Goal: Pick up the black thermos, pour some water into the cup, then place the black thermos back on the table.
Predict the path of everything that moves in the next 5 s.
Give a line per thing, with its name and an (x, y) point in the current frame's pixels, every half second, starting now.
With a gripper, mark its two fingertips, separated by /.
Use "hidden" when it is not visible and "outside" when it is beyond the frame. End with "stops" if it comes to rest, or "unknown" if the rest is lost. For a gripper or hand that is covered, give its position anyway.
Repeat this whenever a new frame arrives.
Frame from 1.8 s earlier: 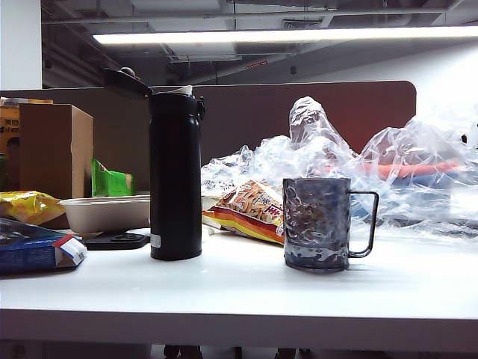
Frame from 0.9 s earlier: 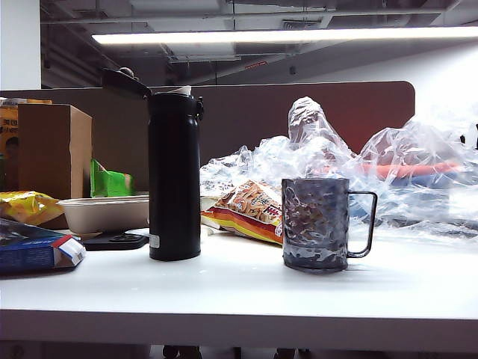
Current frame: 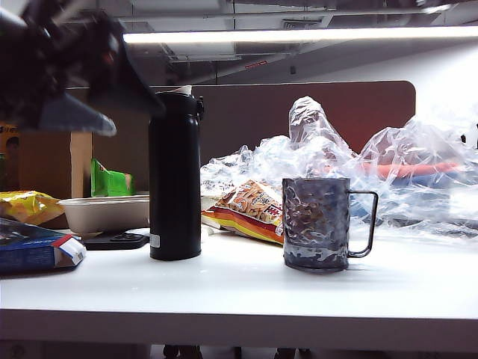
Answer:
black thermos: (174, 174) (174, 174) (174, 174) (173, 174) (173, 174) (173, 174) (179, 168) (207, 142) (222, 136) (230, 133) (235, 131)
robot's left gripper: (112, 128)/(163, 113) (126, 177)/(179, 172) (138, 177)/(190, 173) (148, 161)/(199, 156) (150, 181)/(201, 178) (160, 182)/(211, 179) (165, 180)/(202, 179) (207, 147)/(233, 157) (221, 137)/(229, 169) (222, 129)/(230, 161) (234, 128)/(231, 166)
robot's right gripper: outside/(419, 8) (318, 12)/(368, 42) (317, 17)/(366, 46) (318, 29)/(368, 56) (319, 35)/(369, 62) (319, 36)/(369, 63) (320, 37)/(370, 63) (351, 44)/(404, 59) (359, 69)/(411, 82) (352, 73)/(403, 89) (378, 103)/(378, 103)

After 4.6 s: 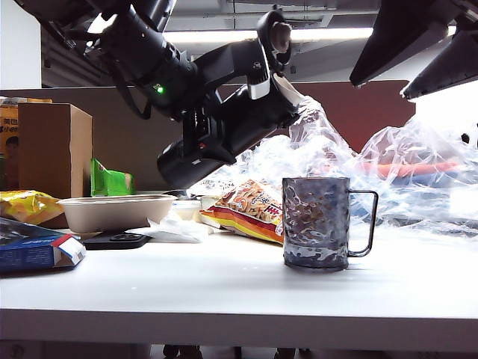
black thermos: (232, 132) (235, 131) (242, 128) (251, 122) (259, 113) (259, 110) (258, 110) (255, 115) (246, 144) (215, 70) (184, 114)
robot's left gripper: (230, 123)/(234, 158) (237, 121)/(230, 161) (251, 117)/(236, 155) (254, 111)/(236, 148) (265, 102)/(247, 141) (264, 98)/(247, 136) (264, 98)/(247, 137) (242, 119)/(257, 149) (235, 154)/(269, 158) (202, 79)/(241, 72) (176, 127)/(211, 126)
robot's right gripper: (353, 81)/(404, 97) (375, 109)/(375, 109) (372, 112)/(372, 112) (372, 113)/(373, 113) (371, 114)/(371, 114) (373, 117)/(373, 117) (370, 116)/(370, 116) (379, 70)/(379, 70) outside (424, 9)/(424, 9) (418, 52)/(418, 52)

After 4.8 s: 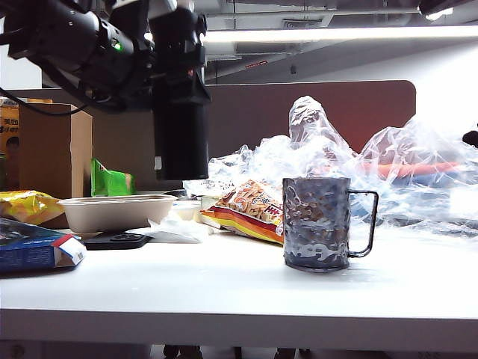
black thermos: (179, 92) (194, 158) (198, 172) stops
robot's left gripper: (170, 105)/(208, 100) (186, 169)/(220, 171) (190, 179)/(225, 177) (183, 166)/(229, 161) (129, 100)/(132, 98) (31, 10)/(33, 7) (14, 94)/(16, 91) (15, 112)/(17, 110) (14, 122)/(16, 120) (3, 123)/(6, 121) outside
robot's right gripper: (423, 12)/(423, 12) (411, 66)/(411, 66) (408, 68)/(408, 68) (407, 67)/(407, 67) outside outside outside outside outside outside outside

